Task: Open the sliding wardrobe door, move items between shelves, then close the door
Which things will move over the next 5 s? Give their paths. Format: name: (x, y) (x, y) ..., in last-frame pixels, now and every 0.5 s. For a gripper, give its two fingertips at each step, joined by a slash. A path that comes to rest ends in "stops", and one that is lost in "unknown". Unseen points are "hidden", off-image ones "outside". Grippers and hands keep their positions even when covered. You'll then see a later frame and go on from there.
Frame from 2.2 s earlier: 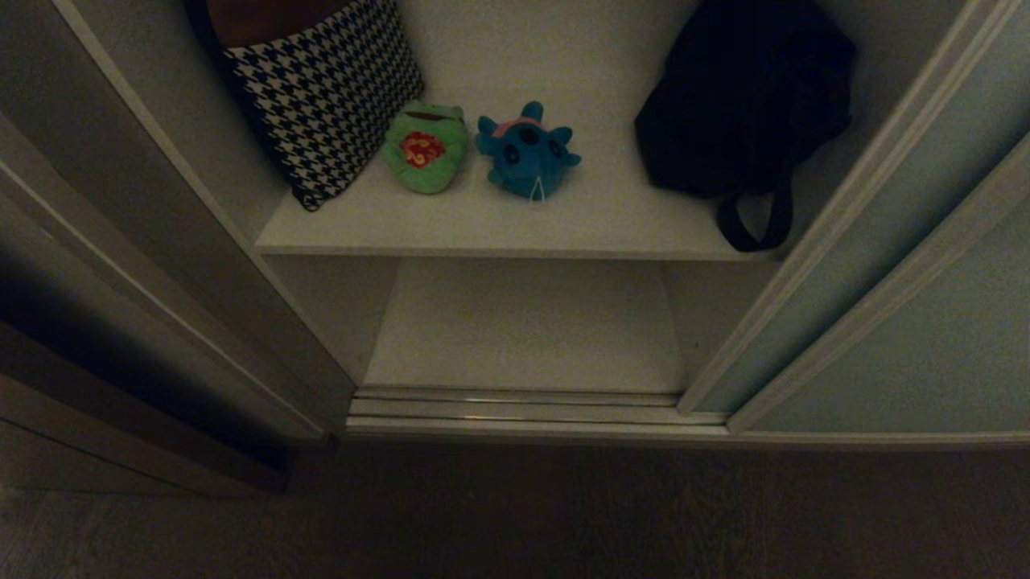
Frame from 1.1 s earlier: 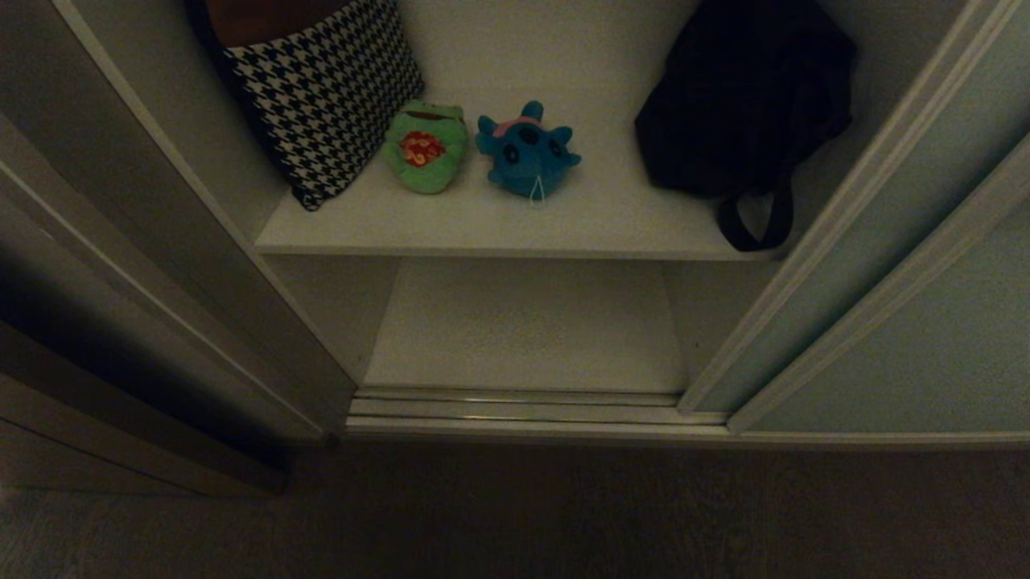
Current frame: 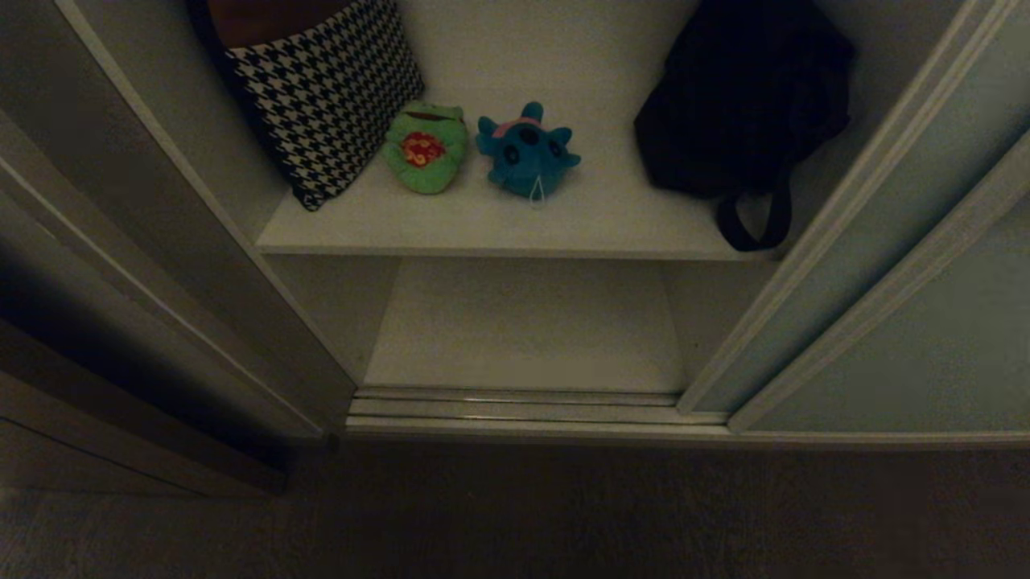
pale green sliding wardrobe door: (882, 286) (880, 279) (866, 246) (842, 221) (824, 219) (810, 219) stops
robot's right gripper: outside outside (1006, 139)/(1007, 140) (973, 131)/(974, 132) outside outside outside outside outside (933, 3)/(935, 3) outside

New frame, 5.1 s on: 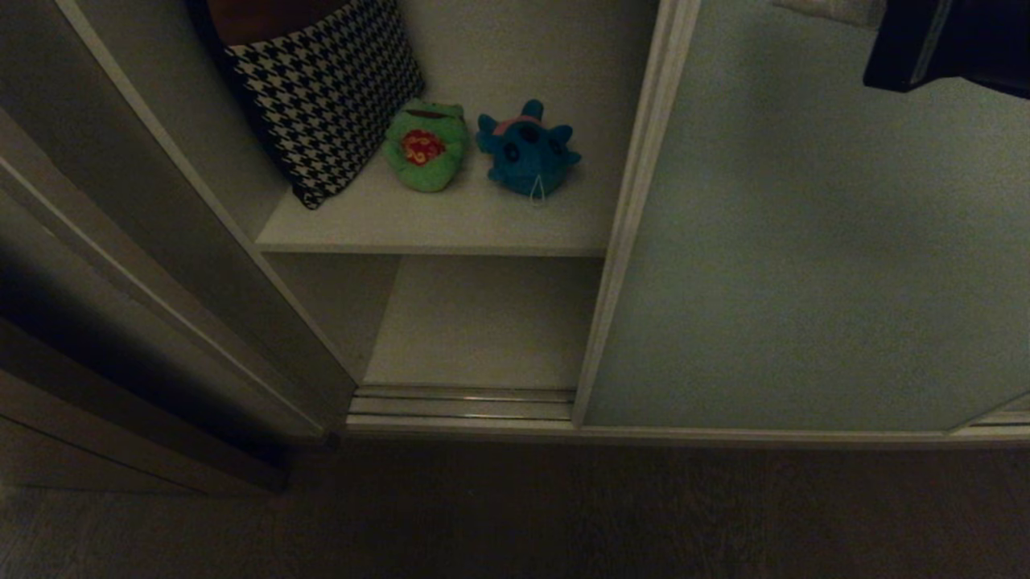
pale green sliding wardrobe door: (801, 219) (801, 219) (798, 219) (788, 219) (758, 219) (707, 219) (668, 219) (657, 219) (646, 219) (637, 219) (637, 219)
robot's right gripper: outside (749, 11)/(752, 11) (704, 18)/(706, 18) (626, 37)/(628, 37) (571, 68)/(573, 67) (820, 46)/(822, 46) outside outside stops

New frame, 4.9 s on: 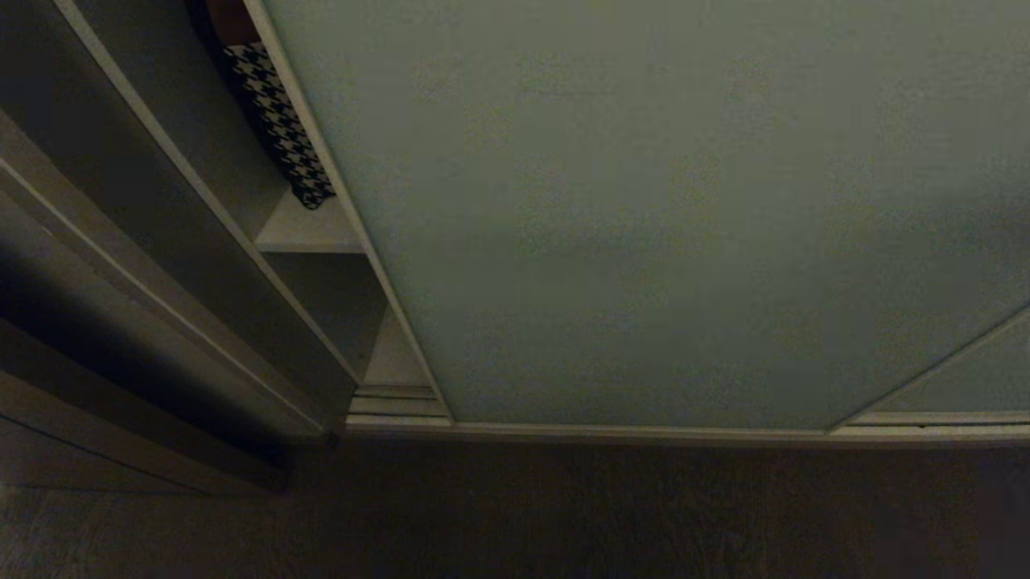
pale green sliding wardrobe door: (637, 219) (637, 219) (637, 219) (638, 218) (614, 217) (567, 217) (525, 216) stops

